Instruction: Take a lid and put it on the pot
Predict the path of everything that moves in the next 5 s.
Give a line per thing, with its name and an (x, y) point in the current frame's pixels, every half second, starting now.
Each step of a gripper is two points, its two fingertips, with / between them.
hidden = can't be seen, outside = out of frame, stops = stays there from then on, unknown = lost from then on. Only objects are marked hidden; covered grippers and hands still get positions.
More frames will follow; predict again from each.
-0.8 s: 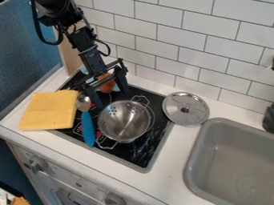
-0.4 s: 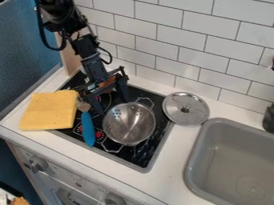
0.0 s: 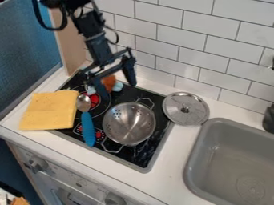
round steel lid: (186, 109) (186, 109) (186, 109) (186, 109) (186, 109) (186, 109) (186, 109) (186, 109) (183, 107) (179, 100) (156, 110)
black robot gripper: (107, 100)/(134, 85) (153, 92)/(180, 83) (167, 99)/(195, 95) (172, 109)/(200, 109) (176, 115)/(203, 118) (179, 111)/(204, 116) (181, 107)/(199, 111) (180, 109)/(191, 111) (177, 106)/(188, 108) (173, 96)/(184, 98) (150, 108)/(162, 109)

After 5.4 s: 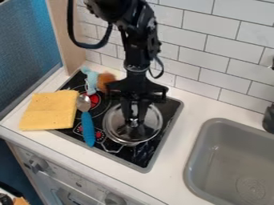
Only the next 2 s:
black robot gripper: (128, 122)/(140, 122) (127, 122)/(140, 122) (124, 121)/(142, 121) (119, 117)/(147, 119) (119, 110)/(151, 111)

